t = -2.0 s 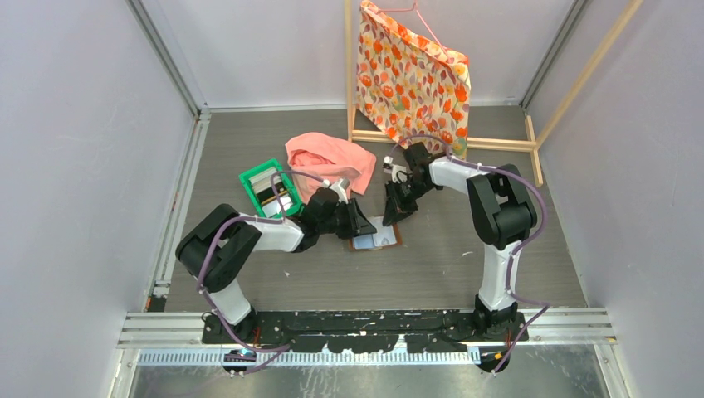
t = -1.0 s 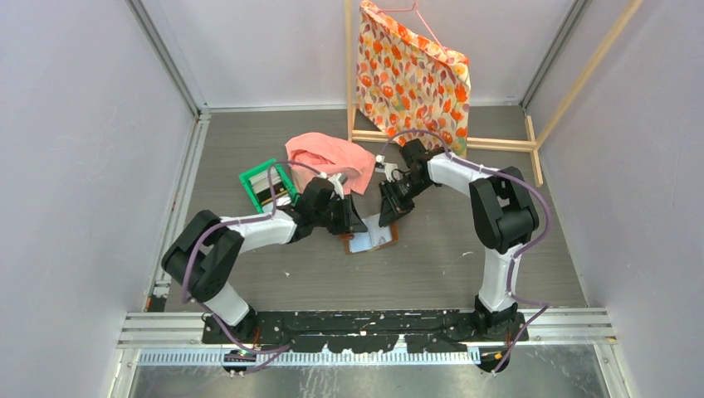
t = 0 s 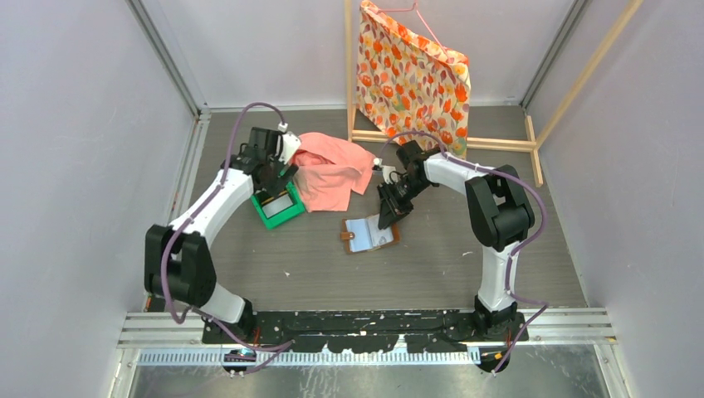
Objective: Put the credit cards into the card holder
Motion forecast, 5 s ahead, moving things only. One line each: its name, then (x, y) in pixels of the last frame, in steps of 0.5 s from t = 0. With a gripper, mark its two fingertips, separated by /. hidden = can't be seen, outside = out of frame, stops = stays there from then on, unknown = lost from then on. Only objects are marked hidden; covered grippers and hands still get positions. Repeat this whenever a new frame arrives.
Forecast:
robot's left gripper: (250, 169)/(274, 187) (260, 178)/(272, 189) (264, 180)/(271, 186) (263, 178)/(266, 181) (264, 179)/(265, 180) (265, 179)/(265, 179) (263, 173)/(263, 174) (261, 174)/(268, 180) (260, 179)/(270, 187) (257, 175)/(272, 187) (257, 175)/(265, 182)

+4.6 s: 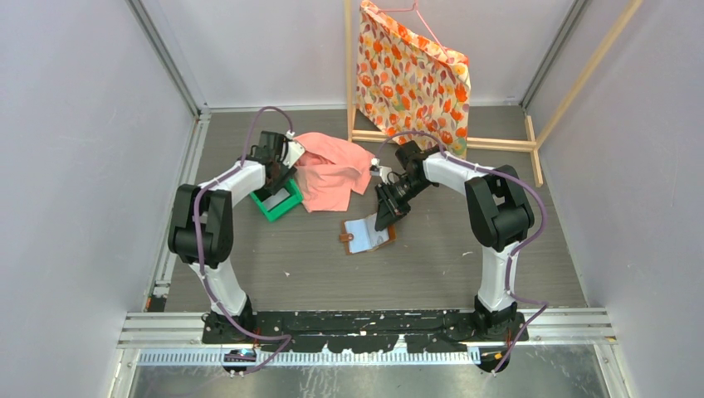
green plastic bin: (266, 187) (263, 183) (257, 177) (250, 171) stops
black credit card: (269, 190) hidden hidden hidden hidden (272, 181) (322, 211) (348, 225) (360, 232) stops
robot's left gripper: (257, 174)/(272, 187) (257, 175)/(263, 180) (259, 176)/(259, 176) (258, 175)/(259, 175) (257, 172)/(258, 172) (273, 175)/(274, 175) (318, 211)/(318, 211) (347, 222)/(348, 222) (354, 228)/(354, 228) stops

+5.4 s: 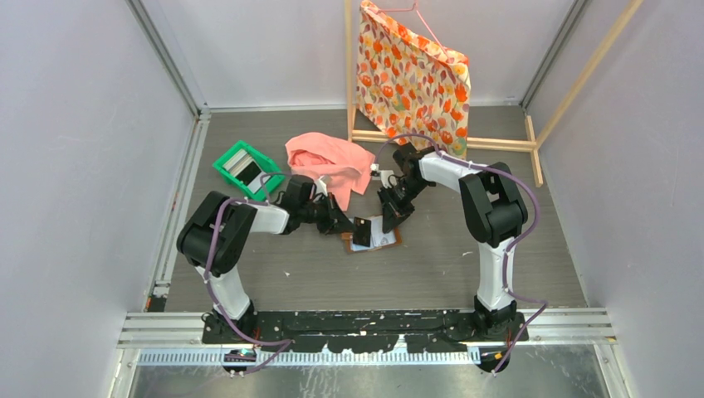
black credit card: (362, 232) (363, 234) (366, 234) (367, 232) (370, 230) (372, 231) (373, 232) (377, 233) stops
robot's left gripper: (356, 229)/(356, 229) (356, 232)/(357, 232) (359, 232)/(360, 232) (361, 230)/(361, 230) (364, 228)/(364, 228) (366, 231)/(366, 231) (365, 231)/(365, 231) (370, 232)/(371, 232) stops
robot's right gripper: (384, 232)/(385, 232) (384, 232)/(385, 232) (384, 232)/(385, 232) (385, 232)/(386, 232) (385, 232)/(386, 232) (385, 232)/(386, 232) (385, 233)/(386, 232) (385, 233)/(386, 233) (398, 224)/(401, 222) (407, 232)/(411, 231) (407, 233)/(409, 232)

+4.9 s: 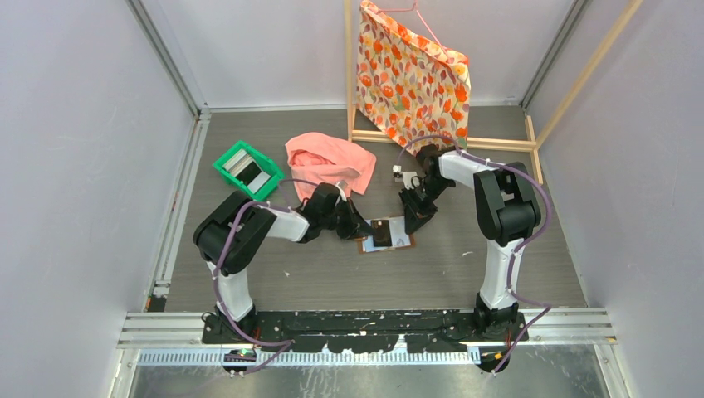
black credit card: (381, 233) (380, 235) (380, 234) (381, 232) (380, 233) (380, 233) (383, 232) (384, 232) (389, 233) (394, 234) (401, 236)
robot's left gripper: (374, 233)/(375, 232) (374, 236)/(375, 235) (372, 232)/(372, 232) (373, 230)/(373, 229) (372, 232)/(373, 231) (373, 232)/(374, 232) (377, 232)/(377, 231) (377, 231)/(377, 231) (382, 233)/(383, 233) (386, 236)/(389, 234) (390, 237)/(397, 234)

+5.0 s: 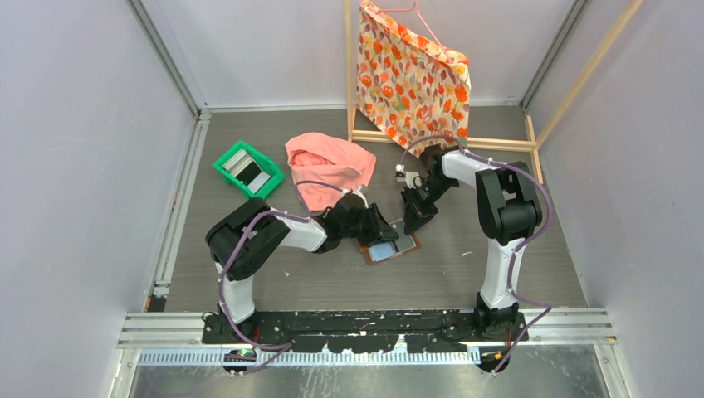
green plastic bin: (249, 171) (249, 171) (249, 171) (249, 171) (249, 171) (249, 171) (249, 171) (249, 171) (249, 171) (253, 178) (268, 203)
robot's left gripper: (392, 239)/(398, 236) (390, 238)/(398, 234) (389, 236)/(395, 233) (392, 228)/(398, 225) (374, 216)/(382, 215) (284, 167)/(317, 179) (261, 166)/(289, 177) (265, 176)/(287, 186) (267, 184)/(287, 193) (272, 192)/(286, 198) (284, 220)/(298, 223)
robot's right gripper: (406, 233)/(407, 233) (404, 228)/(406, 228) (403, 222)/(405, 222) (404, 230)/(405, 230) (401, 223)/(403, 223) (404, 211)/(406, 209) stops

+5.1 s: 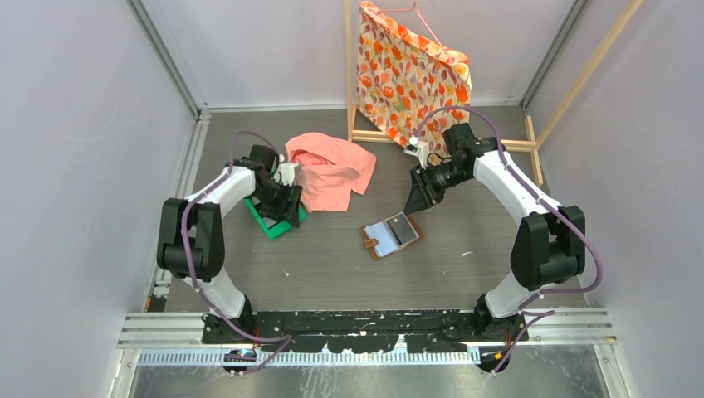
green plastic bin: (269, 206) (272, 208) (272, 208) (271, 207) (271, 207) (269, 203) (266, 198) (261, 195) stops
black credit card: hidden (272, 210) (272, 210) (271, 209) (271, 209) (269, 205) (268, 203) hidden (255, 194) stops
robot's left gripper: (285, 222)/(299, 224) (276, 199)/(293, 205) (261, 195)/(277, 207) (261, 192)/(275, 203) (263, 193)/(275, 204) (265, 194)/(269, 198) (267, 194)/(268, 195) (265, 196)/(266, 197) (258, 193)/(259, 193) stops

